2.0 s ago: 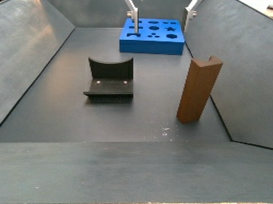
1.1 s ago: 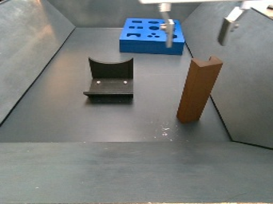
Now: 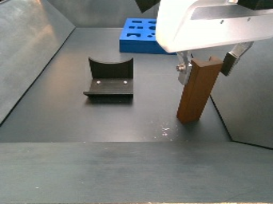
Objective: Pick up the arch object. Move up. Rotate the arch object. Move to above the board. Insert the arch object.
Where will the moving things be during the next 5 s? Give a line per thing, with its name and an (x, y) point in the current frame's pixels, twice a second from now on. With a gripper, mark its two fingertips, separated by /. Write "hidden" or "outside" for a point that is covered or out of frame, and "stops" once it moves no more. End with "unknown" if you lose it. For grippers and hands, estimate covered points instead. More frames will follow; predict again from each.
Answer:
brown arch block: (199, 90) (203, 89) (201, 88) (201, 84) (206, 68) (189, 32) (179, 13) (177, 9) stops
gripper: (185, 80)/(222, 73) (197, 82)/(213, 79) (195, 81)/(211, 78) (194, 80)/(210, 77) (199, 60)/(215, 58) (182, 25)/(199, 24) outside outside/(189, 1) outside/(189, 1) outside/(189, 2) outside/(186, 1)

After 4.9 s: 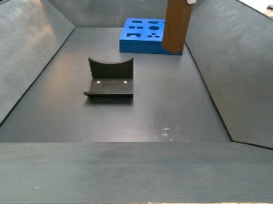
brown arch block: (179, 10) (178, 10) (178, 10) (178, 10) (178, 10) (178, 10) (178, 11) (177, 25) (174, 46) (172, 59) (172, 59)
gripper: outside/(186, 1) outside/(184, 1) outside/(180, 1) outside/(177, 1) outside/(175, 0) outside outside (189, 8)/(171, 8) (183, 36)/(167, 36) (188, 49)/(156, 49) (192, 28)/(157, 28)

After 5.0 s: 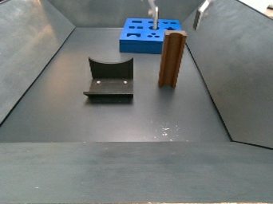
gripper: (192, 28)/(157, 28) (195, 18)/(160, 18) (191, 16)/(162, 20) (187, 14)/(167, 22) (181, 13)/(174, 24) (175, 12)/(181, 25) (169, 12)/(187, 24) (164, 13)/(192, 24) (161, 14)/(196, 22) (159, 16)/(197, 20) (160, 18)/(196, 19)

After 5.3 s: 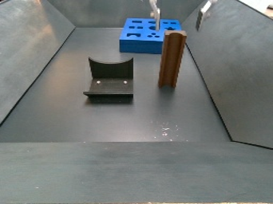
brown arch block: (172, 59) (172, 56) (174, 41) (178, 18) (181, 5) hidden hidden hidden hidden (144, 0) (137, 0)
gripper: (159, 30)/(195, 30) (163, 49)/(183, 49) (167, 31)/(182, 32) (172, 3)/(188, 5) outside outside outside outside outside outside outside

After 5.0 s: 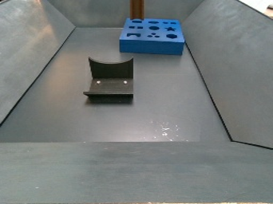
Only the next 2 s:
brown arch block: (137, 0) (134, 3) (134, 12) (132, 15) (132, 26)
gripper: outside outside (128, 0)/(139, 0) (126, 10)/(137, 10) (126, 18)/(137, 18)

